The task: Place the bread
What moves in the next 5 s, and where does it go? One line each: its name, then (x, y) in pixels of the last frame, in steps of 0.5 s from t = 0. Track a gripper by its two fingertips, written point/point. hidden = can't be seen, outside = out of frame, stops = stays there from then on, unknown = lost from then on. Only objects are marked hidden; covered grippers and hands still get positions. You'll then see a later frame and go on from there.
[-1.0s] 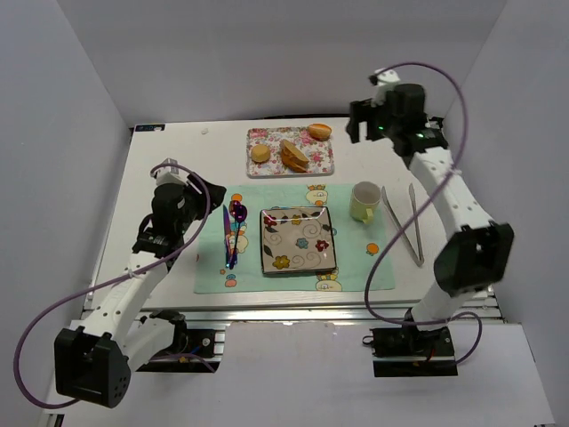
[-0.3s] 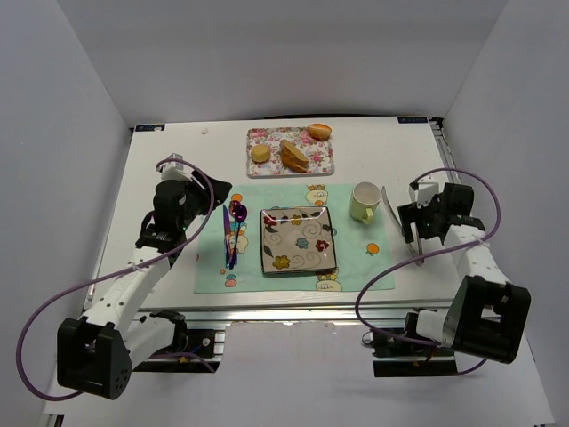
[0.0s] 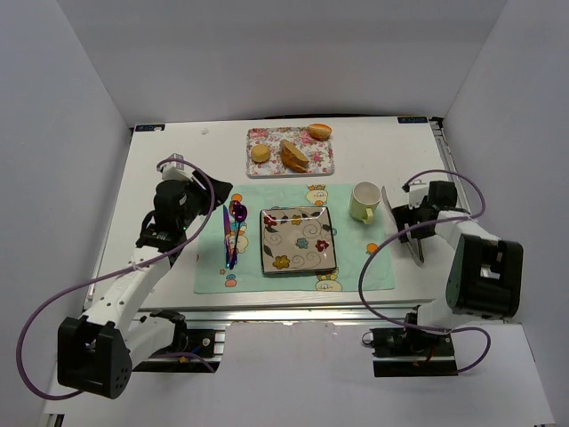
oval orange bread roll: (319, 132) (319, 132) (319, 132) (319, 132) (319, 132) (318, 133) (316, 130) (313, 119) (297, 212) (300, 240) (299, 240)
metal tongs: (406, 222) (408, 220) (383, 132) (354, 139) (339, 143) (338, 144) (338, 141) (342, 132) (335, 215) (336, 235) (335, 234)
robot's right gripper: (401, 237)/(424, 231) (406, 227)/(409, 226) (379, 139)/(390, 132) (343, 147)/(351, 137) (339, 146)/(345, 135) (341, 145)/(348, 133) (343, 145)/(346, 139) (345, 138)/(348, 133) (339, 225)/(341, 219) (339, 244)/(342, 233) (337, 246)/(339, 232)

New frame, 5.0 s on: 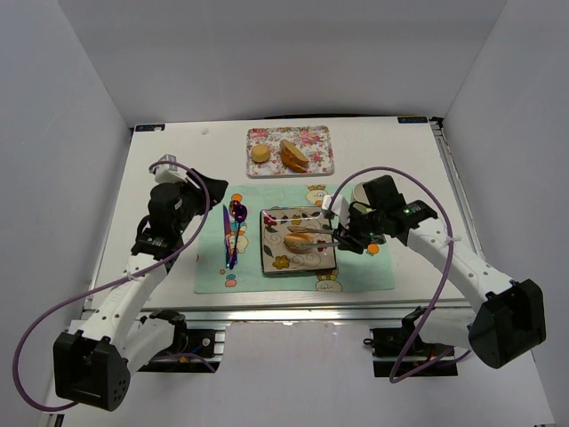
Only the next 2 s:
metal tongs: (334, 237) (342, 200) (411, 194) (409, 217) (409, 222)
robot's left gripper: (214, 188)/(225, 181) (218, 185)/(222, 183) (228, 189)/(232, 186) (227, 192)/(236, 187) (234, 192)/(234, 191)
robot's right gripper: (338, 247)/(340, 234) (344, 205)/(346, 202) (405, 216)/(410, 216) (401, 225)/(427, 224) (410, 179)/(439, 174)

